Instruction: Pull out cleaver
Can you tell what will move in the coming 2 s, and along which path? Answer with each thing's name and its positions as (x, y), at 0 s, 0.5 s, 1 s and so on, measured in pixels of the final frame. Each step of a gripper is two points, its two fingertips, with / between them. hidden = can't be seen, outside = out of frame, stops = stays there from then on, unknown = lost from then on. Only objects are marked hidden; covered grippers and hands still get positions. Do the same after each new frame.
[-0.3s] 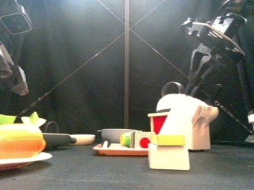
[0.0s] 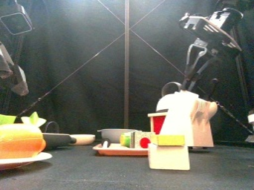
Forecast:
toy cleaver with white blade: (186, 102) (195, 98) (197, 96) (198, 94) (199, 93)
cream knife block with utensils: (188, 121) (192, 119) (193, 121) (194, 123) (195, 125)
left gripper: (25, 94)/(7, 77) (25, 96)/(8, 79) (25, 97)/(8, 80) (25, 98)/(8, 81) (25, 98)/(9, 82)
right gripper: (183, 89)/(189, 91) (192, 85)/(198, 86) (194, 83)/(199, 84) (195, 81)/(200, 82) (196, 79)/(201, 81)

